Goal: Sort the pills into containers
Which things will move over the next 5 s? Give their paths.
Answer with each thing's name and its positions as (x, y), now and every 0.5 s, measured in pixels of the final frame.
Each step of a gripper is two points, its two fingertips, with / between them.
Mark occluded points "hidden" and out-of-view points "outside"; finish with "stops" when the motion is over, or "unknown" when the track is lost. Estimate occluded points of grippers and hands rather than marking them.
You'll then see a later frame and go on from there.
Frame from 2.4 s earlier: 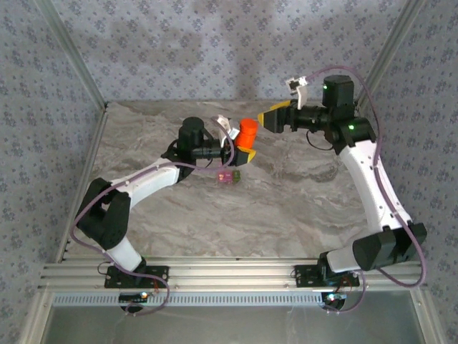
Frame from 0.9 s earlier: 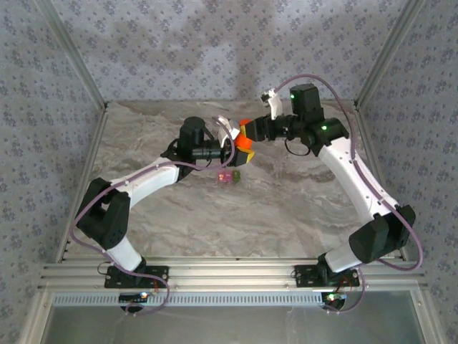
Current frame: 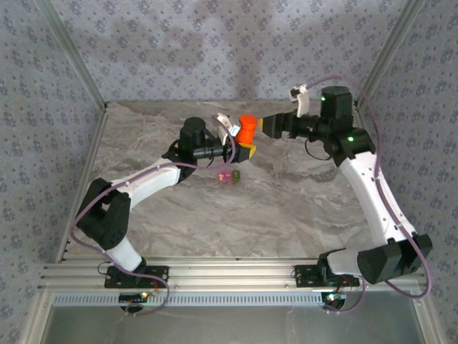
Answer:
robot's right gripper: (259, 122)/(274, 118) (253, 123)/(266, 117) (248, 129)/(258, 123) (248, 128)/(259, 121) (248, 127)/(255, 123) (241, 127)/(250, 126) (247, 121)/(262, 122) (263, 118)/(275, 111) (250, 127)/(261, 118) (250, 129)/(257, 123) (247, 128)/(255, 124)

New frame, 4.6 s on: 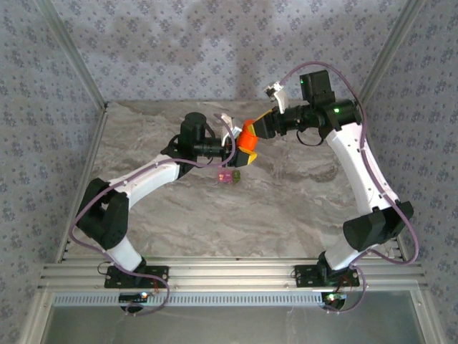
robot's left gripper: (254, 145)/(256, 155) (251, 145)/(254, 153) (246, 142)/(251, 150) (250, 138)/(254, 147) (248, 142)/(252, 153) (248, 142)/(252, 153) (248, 143)/(252, 154) (241, 145)/(248, 153) (242, 138)/(249, 147) (249, 137)/(253, 147) (252, 145)/(253, 155)
robot's right gripper: (250, 128)/(256, 123) (246, 127)/(254, 124) (240, 122)/(251, 122) (261, 109)/(278, 110) (253, 121)/(268, 119) (243, 131)/(258, 125) (244, 132)/(254, 128) (238, 131)/(248, 131) (245, 122)/(262, 126) (263, 117)/(277, 112) (247, 128)/(256, 117)

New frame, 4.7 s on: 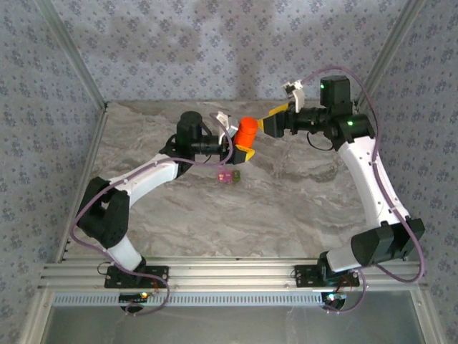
robot's right gripper: (258, 123)/(270, 115) (245, 129)/(255, 119) (245, 131)/(252, 124) (241, 127)/(250, 125) (240, 124)/(255, 124) (268, 110)/(282, 108) (257, 124)/(267, 116) (250, 126)/(259, 117) (249, 128)/(258, 119) (250, 130)/(256, 124) (244, 128)/(253, 123)

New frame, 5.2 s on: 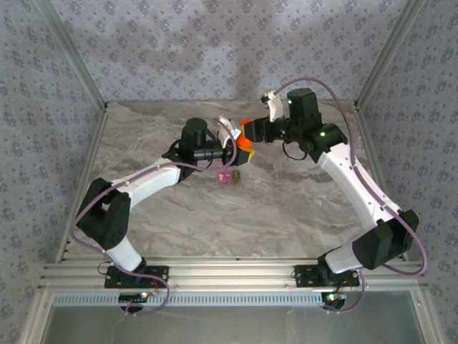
robot's right gripper: (242, 129)/(252, 126) (251, 127)/(266, 123) (260, 126)/(271, 117) (247, 129)/(256, 119) (246, 130)/(252, 123) (238, 130)/(246, 126) (251, 131)/(265, 123) (255, 128)/(264, 119) (246, 130)/(253, 122) (244, 129)/(250, 124) (238, 124)/(246, 122)

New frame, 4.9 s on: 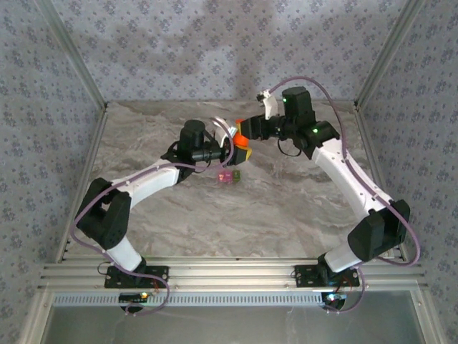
robot's right gripper: (238, 127)/(246, 124) (244, 121)/(258, 117) (261, 120)/(271, 112) (250, 127)/(259, 117) (247, 128)/(253, 121) (242, 127)/(250, 122) (238, 119)/(249, 115) (262, 113)/(274, 105) (254, 126)/(262, 117) (246, 127)/(254, 119) (247, 126)/(252, 121)

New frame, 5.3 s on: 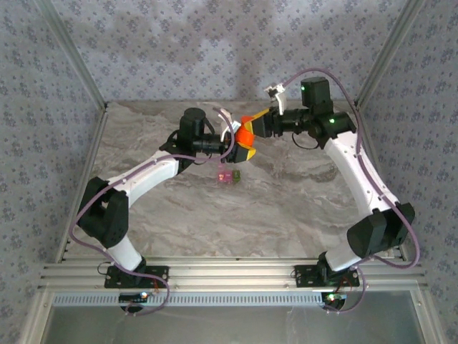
robot's right gripper: (246, 126)/(251, 121) (241, 121)/(249, 118) (261, 123)/(273, 117) (256, 121)/(266, 113) (247, 124)/(256, 116) (245, 124)/(251, 118) (240, 119)/(249, 116) (260, 116)/(274, 112) (254, 119)/(262, 110) (248, 122)/(254, 114) (248, 125)/(252, 120)

